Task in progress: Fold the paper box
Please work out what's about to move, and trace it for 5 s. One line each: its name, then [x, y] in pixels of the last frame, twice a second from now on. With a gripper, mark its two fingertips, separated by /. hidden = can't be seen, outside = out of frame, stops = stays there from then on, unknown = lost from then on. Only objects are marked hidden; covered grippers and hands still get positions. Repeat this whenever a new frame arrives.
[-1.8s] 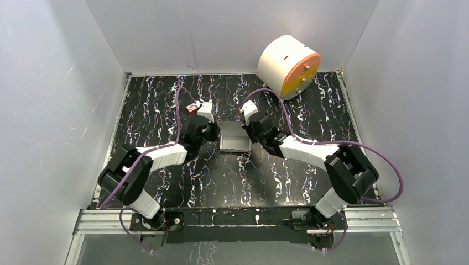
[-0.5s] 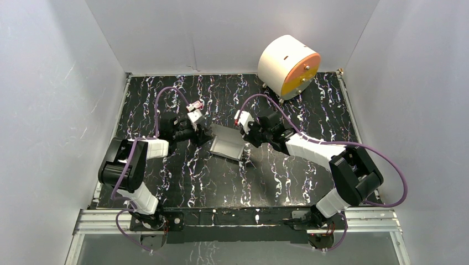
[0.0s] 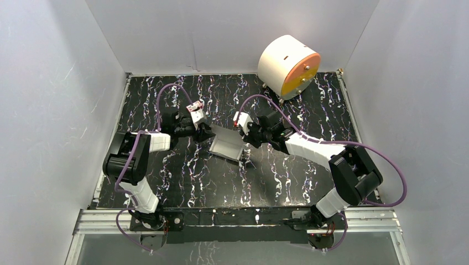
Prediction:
robot's left gripper: [214, 129]/[216, 134] [215, 132]/[215, 133] [216, 134]/[216, 135] [217, 134]/[218, 135] [221, 132]/[222, 133] [220, 126]/[221, 127] [221, 132]/[222, 132] [223, 137]/[224, 137] stops
robot's right gripper: [243, 140]/[243, 140] [244, 139]/[244, 139] [245, 136]/[245, 136] [246, 135]/[246, 135] [250, 133]/[250, 133] [245, 135]/[245, 135] [248, 132]/[248, 132] [248, 132]/[248, 132] [249, 136]/[249, 136] [250, 138]/[250, 138] [249, 140]/[249, 140]

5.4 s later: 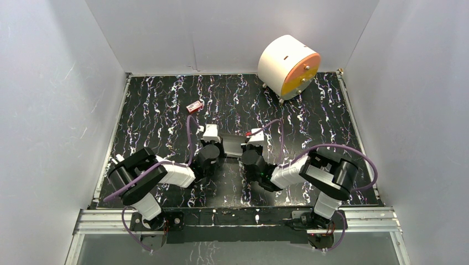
robot's left gripper: [222, 138]/[223, 138] [220, 140]/[223, 140] [221, 142]/[224, 142] [222, 142]/[225, 142] [223, 142]/[226, 143] [223, 143]/[227, 143] [224, 152]/[228, 152] [214, 151]/[225, 153] [208, 136]/[221, 134] [217, 144]/[225, 143] [220, 145]/[224, 144]

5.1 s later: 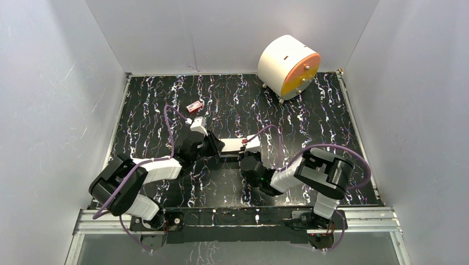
robot's right gripper: [245, 149]/[249, 148] [243, 157]/[256, 153] [246, 143]/[258, 142] [243, 144]/[249, 144] stops

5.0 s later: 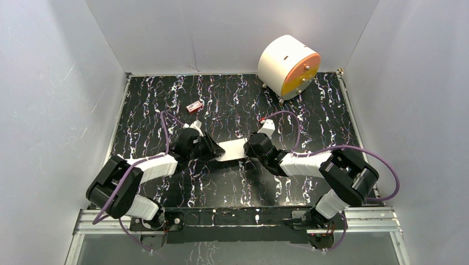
white paper box: [232, 150] [229, 152] [230, 152] [230, 153] [232, 154] [232, 154] [232, 157] [232, 159] stops
robot's left gripper: [221, 153]/[225, 151] [213, 151]/[220, 148] [216, 153]/[220, 152] [216, 154]/[219, 153] [216, 155]/[219, 154] [217, 155]/[220, 154] [216, 156]/[220, 156] [212, 156]/[220, 154] [216, 154]/[222, 152] [220, 151]/[223, 150] [219, 155]/[226, 154]
robot's right gripper: [245, 145]/[247, 146] [243, 146]/[245, 147] [243, 147]/[245, 147] [243, 146]/[246, 145] [244, 149]/[249, 149] [244, 150]/[247, 150] [245, 157]/[248, 157] [252, 149]/[258, 150] [247, 152]/[251, 153] [246, 149]/[249, 149] [244, 149]/[250, 150]

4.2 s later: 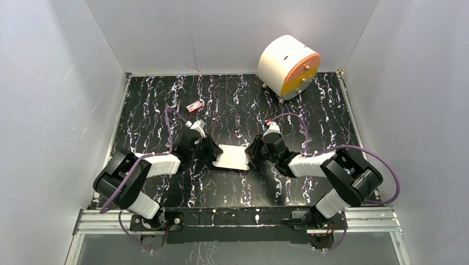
robot's left gripper: [219, 152]/[223, 151] [220, 150]/[224, 149] [215, 154]/[224, 153] [198, 152]/[213, 148] [186, 147]/[203, 142] [181, 148]/[199, 144] [196, 148]/[210, 142] [208, 148]/[217, 143] [214, 153]/[221, 150] [218, 151]/[223, 150] [219, 151]/[223, 149]
robot's right gripper: [246, 150]/[249, 151] [246, 147]/[249, 148] [242, 155]/[253, 153] [231, 165]/[241, 154] [232, 177]/[237, 163] [235, 173]/[238, 161] [230, 175]/[233, 159] [230, 167]/[234, 154] [230, 169]/[233, 157] [229, 167]/[232, 156] [230, 165]/[233, 156]

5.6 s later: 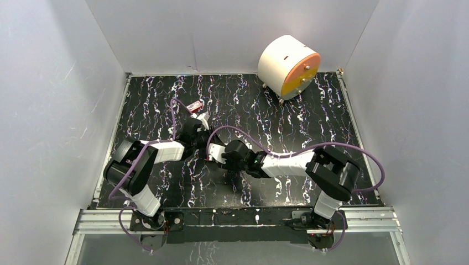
robot's right gripper: [230, 162]/[232, 154] [230, 159]/[232, 153] [226, 159]/[229, 150] [222, 155]/[226, 148] [228, 159]/[232, 151] [240, 164]/[247, 154] [244, 164]/[249, 155] [245, 162]/[249, 156] stops

